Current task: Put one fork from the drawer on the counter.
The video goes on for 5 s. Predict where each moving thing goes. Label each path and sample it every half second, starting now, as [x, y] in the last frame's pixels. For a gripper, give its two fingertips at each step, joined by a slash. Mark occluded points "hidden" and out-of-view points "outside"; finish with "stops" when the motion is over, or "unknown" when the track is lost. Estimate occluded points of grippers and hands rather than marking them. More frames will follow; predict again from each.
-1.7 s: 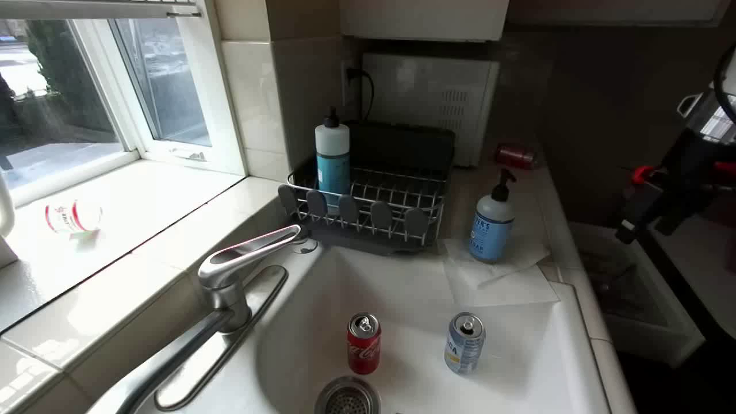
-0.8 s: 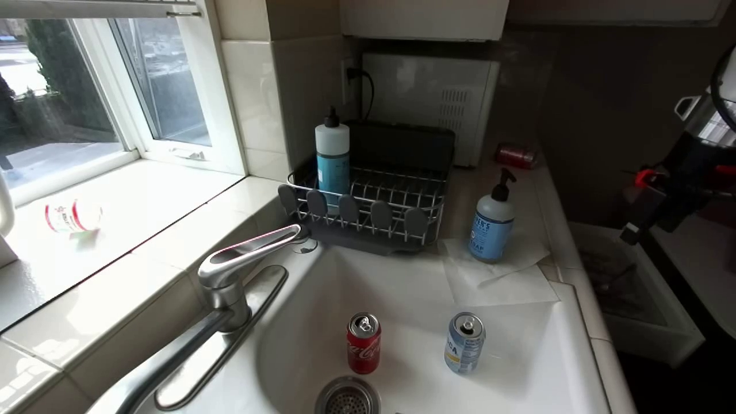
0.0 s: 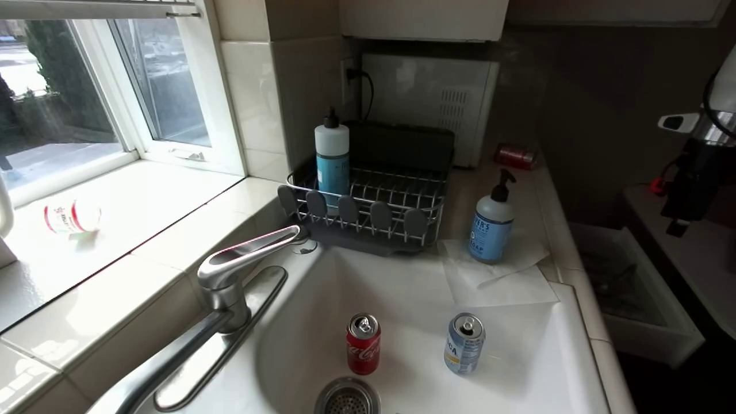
black robot gripper: [674, 235]/[681, 225] [667, 236]/[671, 226] [664, 236]/[666, 226] [657, 240]/[660, 229] [655, 252]/[655, 239] [660, 267]/[655, 252] [653, 276]/[649, 259] [645, 285]/[642, 266] [634, 291]/[631, 271] [620, 295]/[617, 274] [609, 294]/[608, 273]

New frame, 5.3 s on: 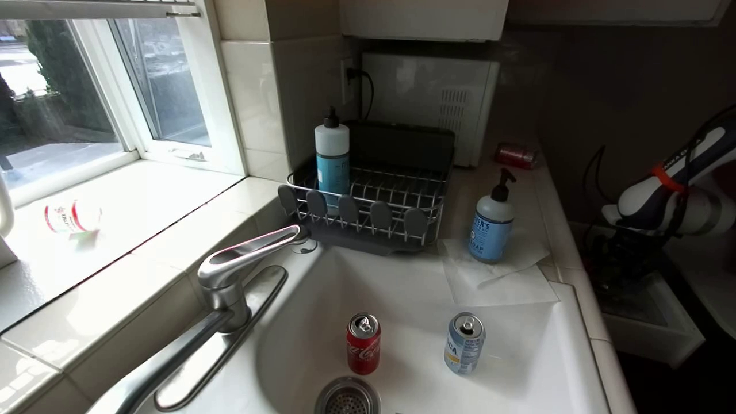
metal fork: [618, 277] [618, 277] [618, 277] [618, 277] [620, 274] [621, 271] [621, 260] [629, 231] [626, 200] [602, 188] [579, 189]
black robot gripper: [605, 292]/[605, 271] [607, 294]/[607, 274] [612, 287]/[611, 275] [614, 282]/[613, 276] [620, 276]/[618, 272] [623, 273]/[620, 269] [624, 262]/[622, 257] [632, 233]/[630, 228] [632, 202]/[628, 197] [608, 190]/[605, 185] [583, 191]/[581, 186]

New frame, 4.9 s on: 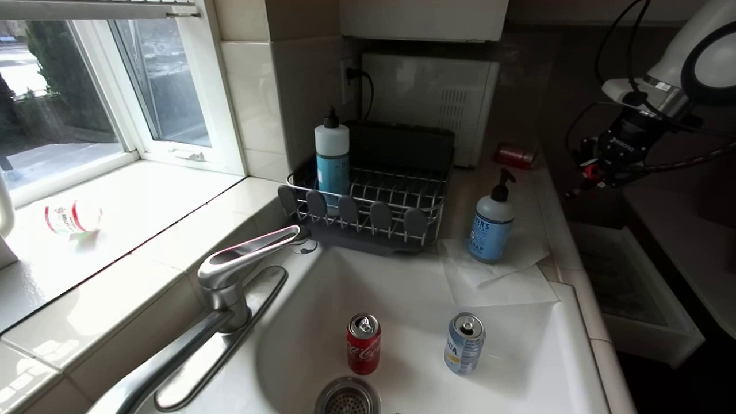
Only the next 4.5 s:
metal fork: [578, 190] [579, 189] [572, 192] [548, 203] [527, 209] [519, 208] stops
black robot gripper: [583, 191]/[581, 186] [584, 190]/[582, 185] [577, 193]/[574, 189] [553, 203]/[551, 198] [531, 209]/[529, 204] [520, 210]/[518, 206] [527, 211]/[513, 201] [554, 203]/[523, 185] [600, 170]/[569, 151] [646, 137]/[616, 117]

